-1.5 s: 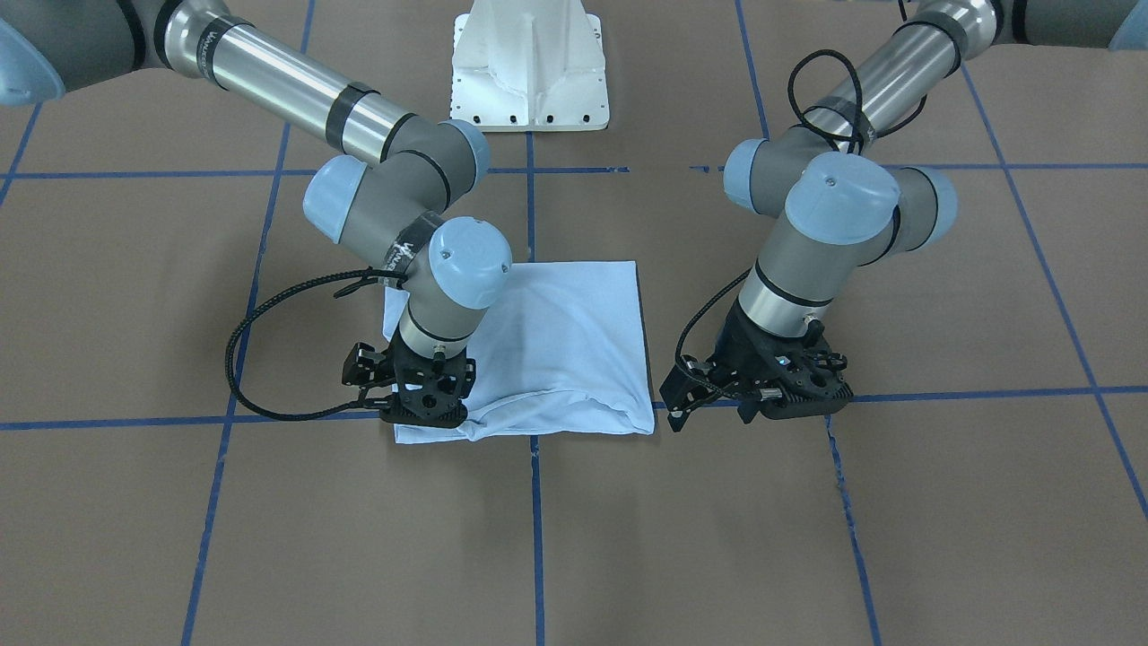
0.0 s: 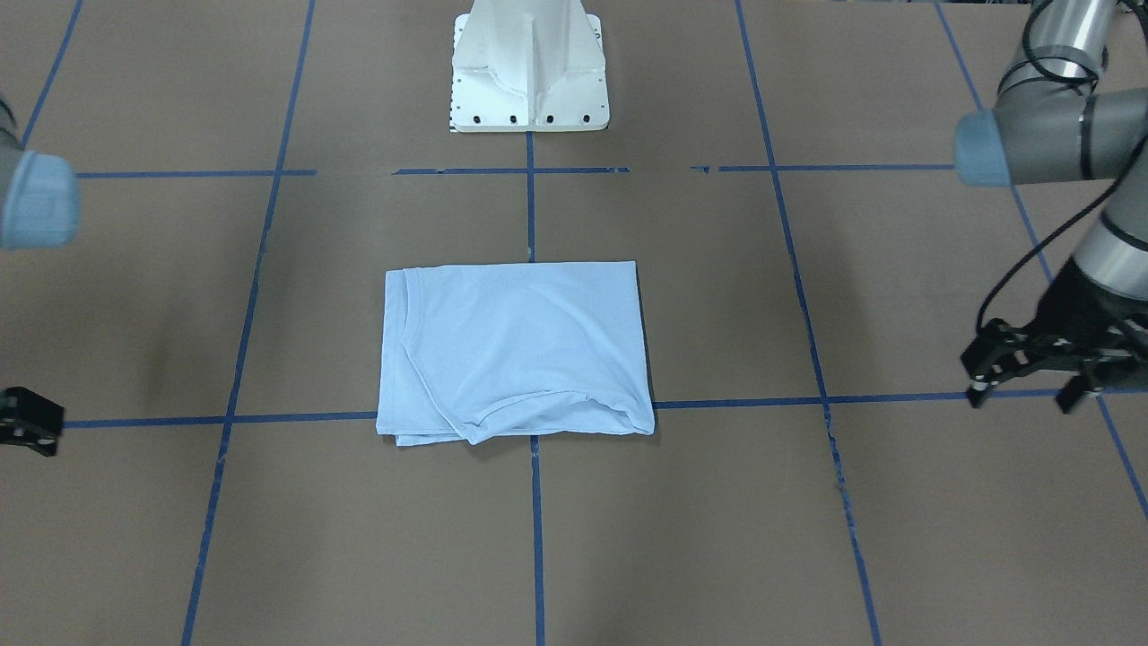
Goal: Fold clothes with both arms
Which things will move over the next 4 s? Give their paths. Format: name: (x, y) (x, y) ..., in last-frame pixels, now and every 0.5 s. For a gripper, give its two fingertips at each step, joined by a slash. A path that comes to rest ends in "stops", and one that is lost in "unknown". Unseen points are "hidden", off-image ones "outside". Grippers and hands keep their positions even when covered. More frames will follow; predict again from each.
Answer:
robot's left gripper: (1119, 407)/(1029, 399) outside outside outside outside outside outside outside outside
robot's right gripper: (3, 435)/outside outside outside outside outside outside stops

